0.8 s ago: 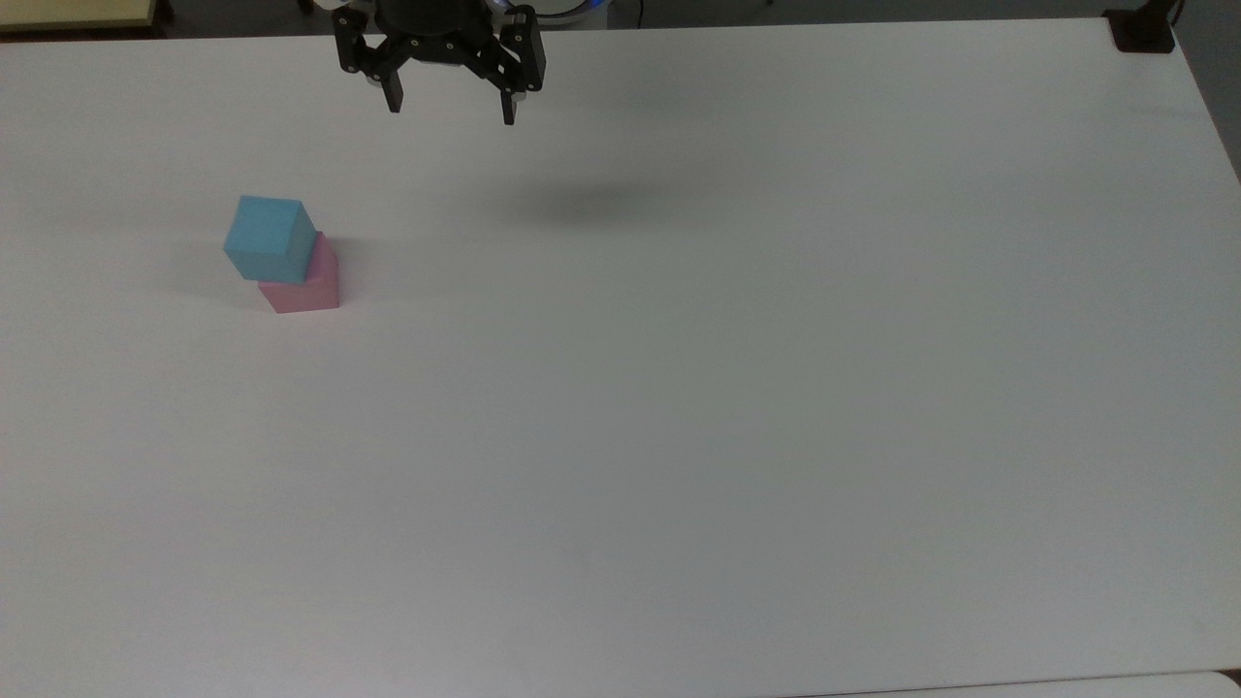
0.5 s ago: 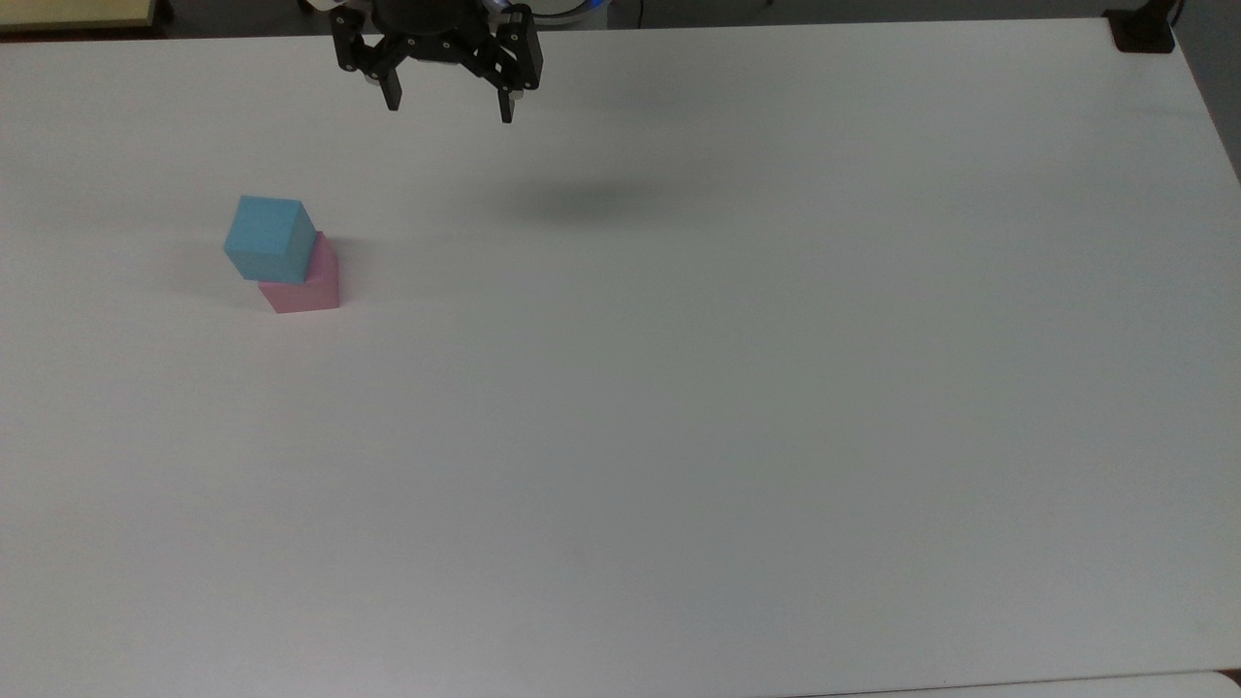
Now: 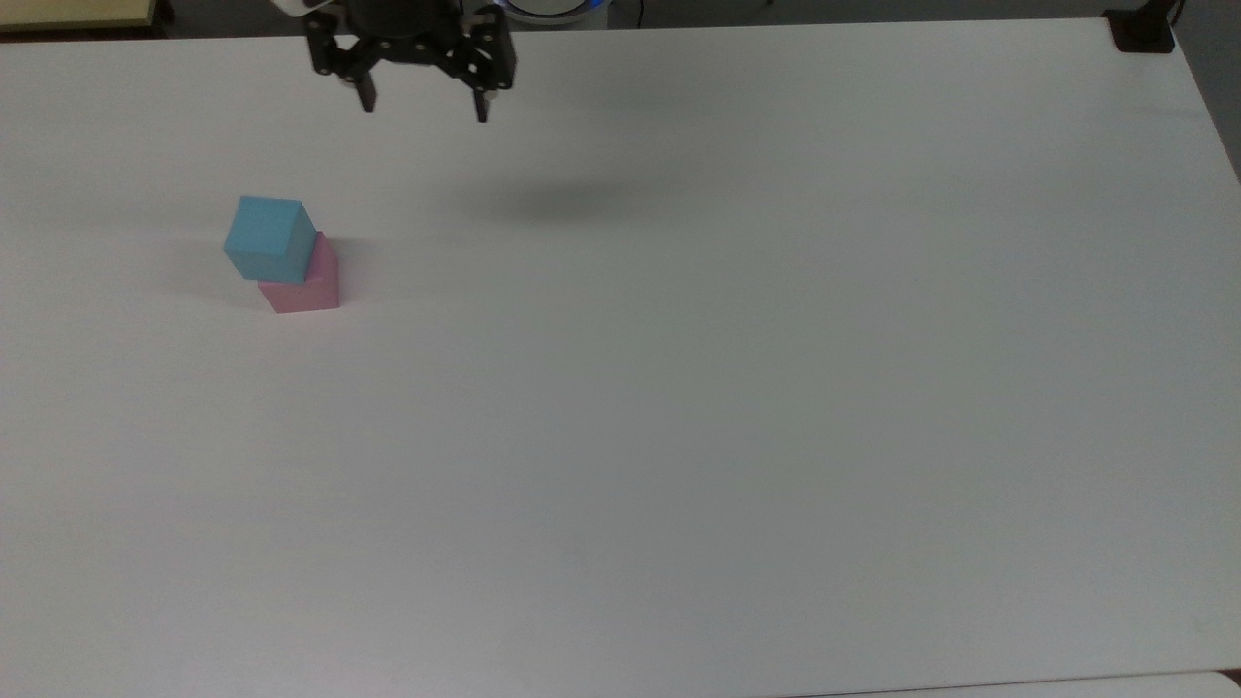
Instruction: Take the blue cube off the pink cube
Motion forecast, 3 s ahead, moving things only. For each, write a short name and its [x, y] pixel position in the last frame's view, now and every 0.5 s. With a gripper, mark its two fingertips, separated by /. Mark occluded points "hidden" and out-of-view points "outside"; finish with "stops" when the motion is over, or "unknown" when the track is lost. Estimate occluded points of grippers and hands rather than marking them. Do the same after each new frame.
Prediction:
blue cube: [270, 240] [270, 240] [270, 240] [270, 240] [329, 258] [519, 295] [668, 295]
gripper: [376, 106]/[479, 115] [248, 154]/[344, 164] [223, 211]/[313, 223] [225, 221]/[309, 233] [286, 242]/[341, 246] [491, 284]/[544, 286] [640, 281]/[693, 281]

